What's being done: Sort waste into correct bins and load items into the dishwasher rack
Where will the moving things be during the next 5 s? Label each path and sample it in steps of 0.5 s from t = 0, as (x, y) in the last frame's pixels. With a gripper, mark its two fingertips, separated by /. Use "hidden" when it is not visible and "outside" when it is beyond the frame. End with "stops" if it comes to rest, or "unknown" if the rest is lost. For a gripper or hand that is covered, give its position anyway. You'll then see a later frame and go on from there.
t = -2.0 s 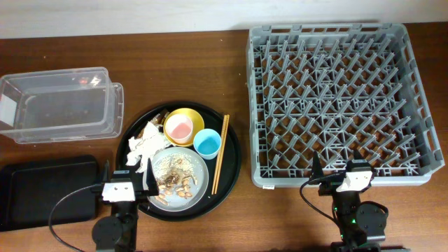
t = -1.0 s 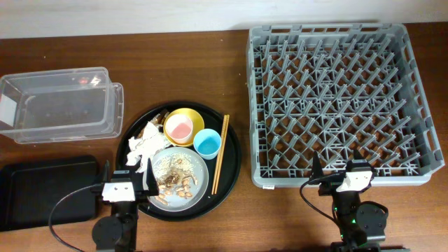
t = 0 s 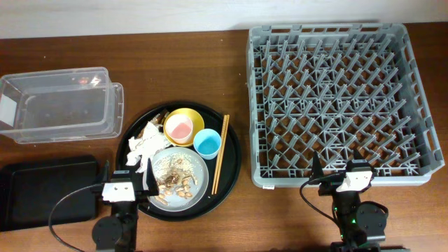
crumpled white napkin: (147, 146) (147, 146) (147, 146) (147, 146) (148, 147) (143, 154) (111, 83) (74, 107) stops
gold foil wrapper: (149, 131) (149, 131) (149, 131) (149, 131) (149, 131) (149, 131) (149, 131) (149, 131) (144, 128) (140, 125) (97, 111)
robot's left gripper: (108, 162)/(148, 160) (113, 161)/(152, 160) (173, 164)/(201, 197) (118, 146)/(156, 137) (133, 150)/(146, 146) (139, 148)/(139, 148) (97, 79)/(97, 79) (32, 84)/(53, 67) (126, 128)/(153, 123) (144, 131)/(144, 131) (40, 109)/(57, 83)

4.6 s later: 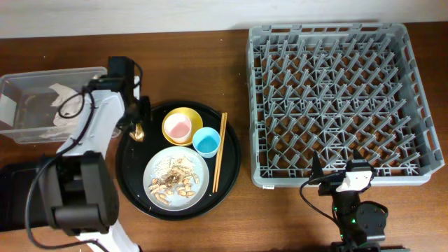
gold foil wrapper: (139, 125) (87, 108) (79, 106) stops
light blue cup: (206, 142) (206, 142) (206, 142) (206, 142) hidden hidden hidden (279, 78) (291, 88) (297, 91) (306, 103)
robot's left gripper: (139, 118)/(139, 118) (34, 119)/(53, 89) (13, 157)/(35, 119) stops
robot's right gripper: (316, 153)/(353, 150) (316, 153)/(353, 150) (316, 153)/(353, 150) (301, 178)/(316, 150) (173, 147)/(203, 120) (187, 157)/(200, 145) (197, 154)/(200, 151) (224, 99)/(225, 99) (293, 72)/(293, 72) (299, 85)/(299, 86) (355, 84)/(358, 86)

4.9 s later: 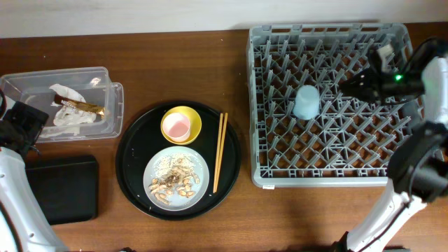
pink cup: (176, 127) (176, 127) (176, 127) (223, 78) (283, 68) (289, 72) (288, 73) (288, 73) (292, 58) (301, 67) (307, 76)
robot's right gripper: (340, 86)/(342, 89) (189, 108)/(209, 97) (157, 141)/(171, 132) (184, 85)/(185, 85) (296, 61)/(296, 61) (300, 52)/(300, 52) (308, 55)/(318, 62) (288, 68)/(288, 68) (311, 39)/(311, 39) (305, 58)/(305, 58) (343, 43)/(348, 45)

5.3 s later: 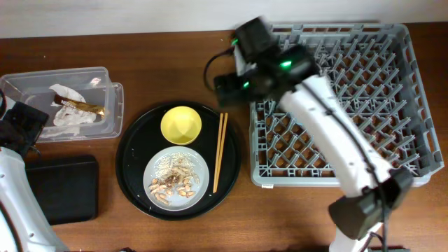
wooden chopstick: (221, 153) (221, 153) (221, 153) (221, 153) (221, 153) (223, 153) (238, 135) (260, 97) (265, 97) (269, 95) (290, 86)
wooden chopstick: (218, 153) (218, 153) (218, 153) (218, 153) (218, 153) (213, 154) (207, 155) stops
robot's right gripper: (218, 97)/(254, 91) (222, 140)/(234, 140) (218, 143)/(229, 144) (220, 142)/(230, 143) (222, 139)/(232, 139) (222, 141)/(231, 142) (242, 111)/(242, 111) (275, 77)/(280, 77) (257, 69)/(273, 69) (269, 76)/(270, 77) (299, 51)/(300, 51)

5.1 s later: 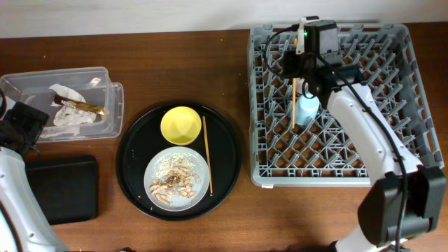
yellow bowl: (181, 125) (181, 125) (181, 125) (181, 125) (181, 125) (181, 125) (181, 126) (211, 111) (269, 61) (295, 31) (308, 47)
wooden chopstick: (294, 84) (288, 93) (287, 103) (289, 89) (279, 96) (274, 106) stops
robot's right gripper: (292, 55)/(293, 55) (271, 65)/(296, 64) (287, 79)/(301, 83) (299, 51)/(300, 51) (275, 59)/(292, 58) (237, 73)/(259, 69) (148, 136)/(170, 120) (166, 138)/(166, 138) (298, 29)/(298, 29) (304, 23)/(304, 23) (372, 7)/(372, 8)

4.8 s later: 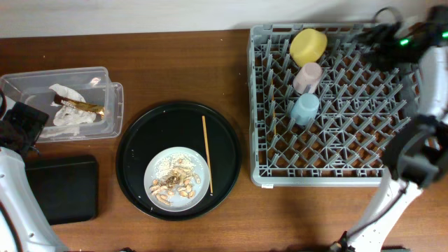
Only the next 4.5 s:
wooden chopstick: (207, 155) (207, 155) (208, 156) (211, 156) (228, 130) (280, 84) (283, 97) stops
robot's left gripper: (14, 158)/(35, 120) (14, 158)/(35, 121) (14, 158)/(35, 121) (14, 158)/(35, 121) (14, 158)/(35, 121) (14, 158)/(35, 121) (14, 158)/(35, 121) (87, 169)/(106, 134) (196, 153)/(215, 149) (198, 168)/(207, 166)
robot's right gripper: (355, 36)/(361, 52) (297, 43)/(297, 43) (295, 33)/(328, 40) (199, 131)/(210, 128) (245, 62)/(246, 62) (274, 56)/(298, 55) (432, 52)/outside outside stops

